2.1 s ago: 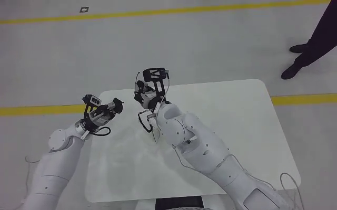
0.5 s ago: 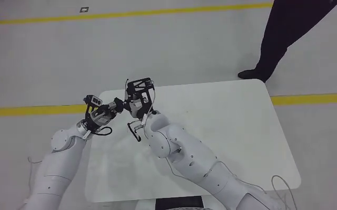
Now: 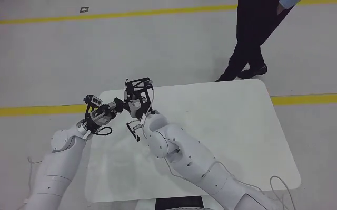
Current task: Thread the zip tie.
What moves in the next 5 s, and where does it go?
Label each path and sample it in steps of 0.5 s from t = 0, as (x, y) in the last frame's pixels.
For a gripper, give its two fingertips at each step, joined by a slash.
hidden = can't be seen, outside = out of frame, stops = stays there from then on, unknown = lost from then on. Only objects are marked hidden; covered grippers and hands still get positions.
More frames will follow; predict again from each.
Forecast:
black zip tie: (125, 90) (125, 91) (123, 92) (124, 93) (125, 93) (125, 94) (124, 95) (124, 97) (125, 99) (124, 97) (120, 92)
robot's left gripper: (122, 101)/(122, 101) (122, 101)/(122, 101) (122, 101)/(122, 101) (122, 101)/(122, 101) (122, 101)/(122, 101) (122, 101)/(122, 101) (122, 101)/(122, 101) (122, 101)/(122, 101) (122, 101)/(122, 101) (122, 101)/(122, 100) (116, 96)/(116, 96)
robot's right gripper: (125, 91)/(125, 91) (125, 93)/(125, 93) (123, 94)/(123, 94) (124, 95)/(125, 95) (124, 95)/(125, 95) (124, 96)/(125, 96) (125, 97)/(125, 97) (124, 98)/(124, 98) (116, 101)/(139, 97) (114, 109)/(146, 98) (129, 111)/(159, 92)

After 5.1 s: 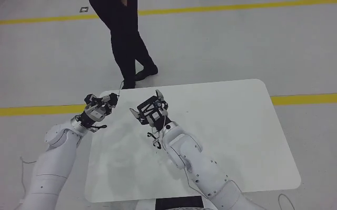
black zip tie: (120, 91) (116, 85) (118, 86) (119, 88) stops
robot's right gripper: (129, 111)/(159, 91) (131, 109)/(158, 87) (133, 108)/(157, 85) (130, 105)/(151, 80) (130, 104)/(150, 79) (127, 106)/(146, 80) (122, 110)/(141, 82) (123, 103)/(135, 87) (121, 104)/(131, 89) stops

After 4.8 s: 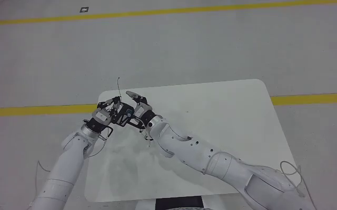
black zip tie: (119, 89) (119, 90) (117, 90) (115, 91) (117, 93) (122, 95) (125, 97) (127, 98) (129, 99) stops
robot's right gripper: (121, 103)/(130, 90) (121, 103)/(130, 91) (121, 102)/(128, 92) (125, 96)/(125, 96) (128, 97)/(128, 97) (133, 98)/(133, 98) (136, 100)/(136, 100) (138, 101)/(139, 101) (139, 102)/(139, 102) (140, 103)/(140, 103) (142, 103)/(142, 103)

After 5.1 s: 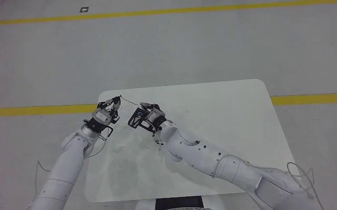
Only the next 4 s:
black zip tie: (130, 101) (130, 102) (130, 102) (130, 102) (130, 102) (130, 102) (132, 103) (139, 104) (141, 106)
black zip tie: (115, 102) (115, 102) (115, 102) (115, 102) (115, 102) (115, 102) (117, 102) (124, 100) (125, 101)
robot's left gripper: (120, 97)/(120, 97) (120, 97)/(120, 97) (120, 97)/(120, 97) (120, 97)/(120, 97) (120, 97)/(120, 97) (120, 97)/(120, 97) (122, 96)/(122, 96) (130, 98)/(130, 98) (130, 98)/(130, 98)
robot's right gripper: (143, 103)/(143, 103) (148, 102)/(148, 102) (143, 111)/(156, 94) (152, 108)/(175, 85) (160, 98)/(189, 77) (174, 86)/(206, 68) (180, 82)/(213, 66) stops

